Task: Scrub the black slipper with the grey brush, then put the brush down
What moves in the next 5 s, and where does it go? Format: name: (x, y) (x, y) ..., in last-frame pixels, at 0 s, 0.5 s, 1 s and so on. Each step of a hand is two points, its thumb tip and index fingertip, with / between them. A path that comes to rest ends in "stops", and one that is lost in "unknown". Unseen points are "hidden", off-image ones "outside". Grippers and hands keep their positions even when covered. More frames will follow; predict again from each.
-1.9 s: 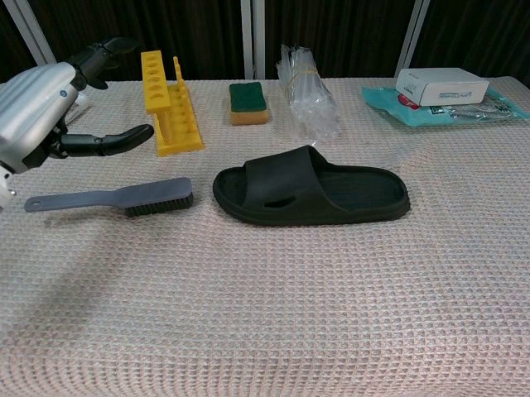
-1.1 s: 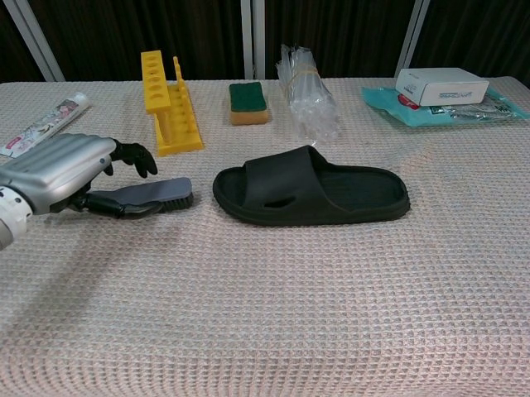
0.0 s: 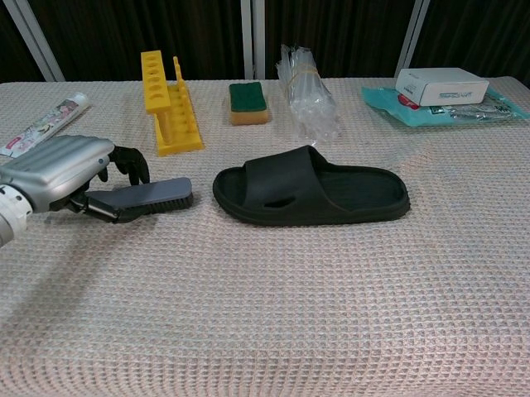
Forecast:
grey brush: (114, 198) (115, 198) (113, 198) (113, 194) (118, 176) (115, 163) (116, 144) (120, 122) (147, 120) (166, 120) (167, 126)
left robot hand: (148, 209)/(147, 182) (149, 208)/(147, 184) (146, 208)/(147, 183) (144, 208)/(150, 181) (146, 194)/(154, 169) (146, 173)/(151, 149) (144, 149)/(149, 124) (145, 124)/(150, 99) (173, 121)/(178, 98) (194, 120)/(198, 100) (198, 126)/(201, 109)
right robot hand: outside outside outside outside outside outside outside outside outside (438, 246)/(388, 187) (427, 234)/(373, 197)

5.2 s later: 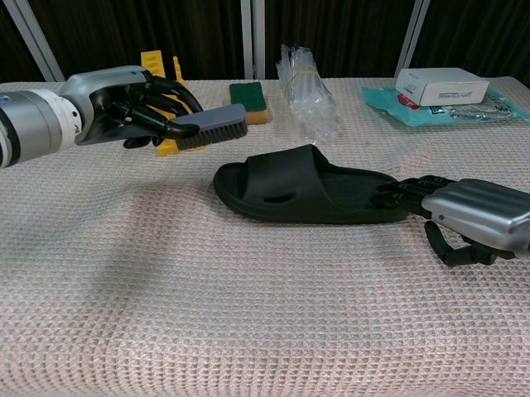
grey brush: (167, 130) (176, 140) (202, 153) (218, 157) (224, 153) (221, 152) (242, 173) (225, 146) (233, 164) (234, 148) (228, 138)
left robot hand: (198, 129)/(201, 112) (205, 141)/(210, 125) (232, 156)/(235, 138) (247, 162)/(251, 144) (254, 157)/(256, 140) (250, 155)/(251, 138) (271, 181)/(274, 162) (253, 150)/(255, 131) (263, 170)/(267, 151) (266, 149)/(271, 131) (256, 143)/(258, 123)

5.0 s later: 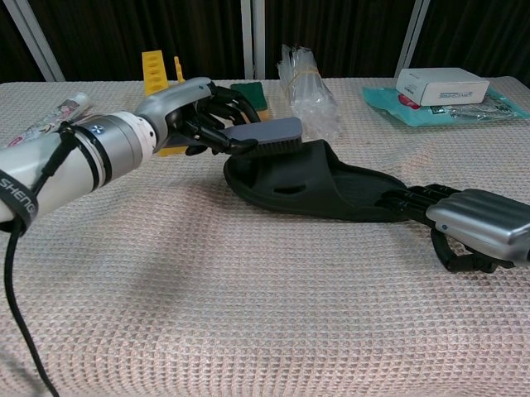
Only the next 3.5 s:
grey brush: (228, 138) (232, 160) (209, 173) (133, 137) (112, 171) (106, 192) (101, 208) (101, 208)
left robot hand: (256, 143)/(258, 123) (261, 171)/(266, 149) (239, 182)/(247, 162) (160, 144)/(168, 122) (137, 182)/(146, 160) (135, 197)/(141, 174) (132, 203)/(143, 170) (130, 192)/(147, 150)
right robot hand: (435, 229)/(376, 204) (436, 228)/(378, 203) (436, 224)/(379, 197) (446, 184)/(400, 138) (504, 78)/(481, 1) (528, 66)/(518, 0) outside outside

